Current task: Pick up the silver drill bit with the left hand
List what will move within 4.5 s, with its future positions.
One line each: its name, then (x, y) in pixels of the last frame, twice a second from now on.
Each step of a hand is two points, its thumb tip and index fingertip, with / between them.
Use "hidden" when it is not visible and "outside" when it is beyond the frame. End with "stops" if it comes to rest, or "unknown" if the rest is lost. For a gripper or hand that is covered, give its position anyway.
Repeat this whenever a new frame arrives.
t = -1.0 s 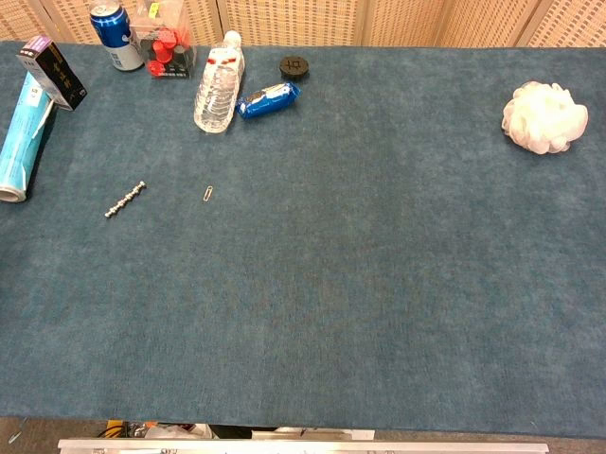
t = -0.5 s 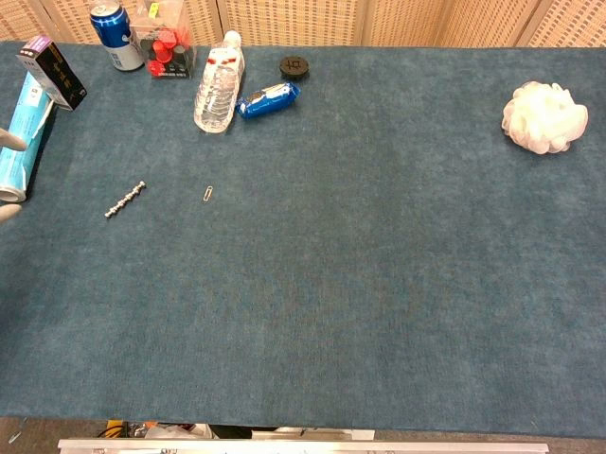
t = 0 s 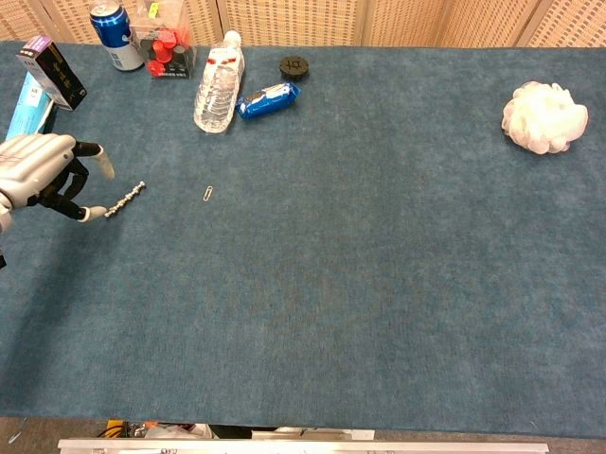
silver drill bit: (125, 200) (125, 200) (125, 199) (123, 195) (122, 195) (122, 194) (122, 194) (122, 194) (125, 182) (148, 172)
left robot hand: (104, 210)/(112, 176) (110, 213)/(115, 182) (113, 214)/(117, 183) (105, 204)/(105, 176) (103, 205)/(101, 187) (104, 201)/(102, 192) (103, 203)/(103, 195) (104, 203)/(103, 196) (106, 191)/(103, 183) (127, 179)/(125, 170)

